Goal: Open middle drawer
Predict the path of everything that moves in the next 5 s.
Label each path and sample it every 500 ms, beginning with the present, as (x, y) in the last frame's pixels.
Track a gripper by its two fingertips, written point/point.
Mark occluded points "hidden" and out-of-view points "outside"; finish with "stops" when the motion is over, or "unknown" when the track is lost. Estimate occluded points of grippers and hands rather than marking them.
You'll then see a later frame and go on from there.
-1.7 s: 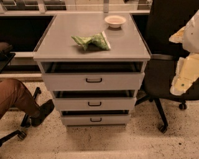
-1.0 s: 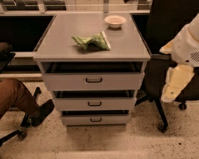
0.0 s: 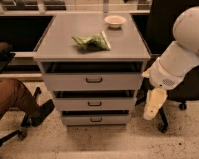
robot gripper: (142, 75)/(147, 118) (133, 94)/(136, 133) (127, 102)/(129, 139) (123, 104)/(123, 139) (117, 101)/(113, 134) (115, 98)/(109, 130) (115, 95)/(108, 127) (113, 94)/(105, 124) (113, 95)/(105, 125) (116, 93)/(107, 123) (123, 90)/(111, 117)

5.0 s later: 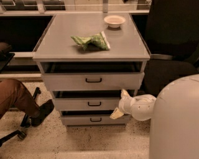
robot gripper: (123, 90)/(111, 117) (117, 91)/(107, 119) (111, 93)/(102, 120) (107, 93)/(98, 119) (106, 91)/(97, 115) (106, 93)/(97, 118) (107, 96)/(97, 121) (106, 97)/(96, 122) (103, 95)/(94, 119) (109, 93)/(101, 116) (110, 92)/(101, 114)

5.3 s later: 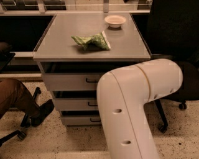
gray drawer with black handle: (95, 101) (95, 101) (95, 101) (95, 104) (95, 105) (94, 105) (94, 106) (94, 106) stops
robot gripper: (109, 93)/(100, 115) (105, 94)/(99, 115) (104, 95)/(99, 116) (105, 100)/(104, 121) (107, 102)/(106, 124) (106, 102)/(106, 124) (105, 103)/(107, 125) (105, 105)/(108, 126) (105, 106)/(109, 127) stops

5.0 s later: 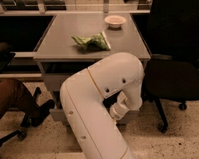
gray drawer with black handle: (95, 108) (95, 108) (95, 110) (95, 110) (95, 110) (94, 113) (95, 115) (95, 119) (94, 119) (94, 120) (94, 121)
robot gripper: (105, 107)/(109, 128) (105, 108)/(108, 129) (104, 110)/(107, 131) (104, 110)/(107, 131) (105, 111)/(108, 132) (110, 116)/(112, 137) (111, 119)/(113, 140) (113, 125)/(115, 145) (113, 125)/(116, 146) (113, 127)/(117, 148) (114, 129)/(118, 150)

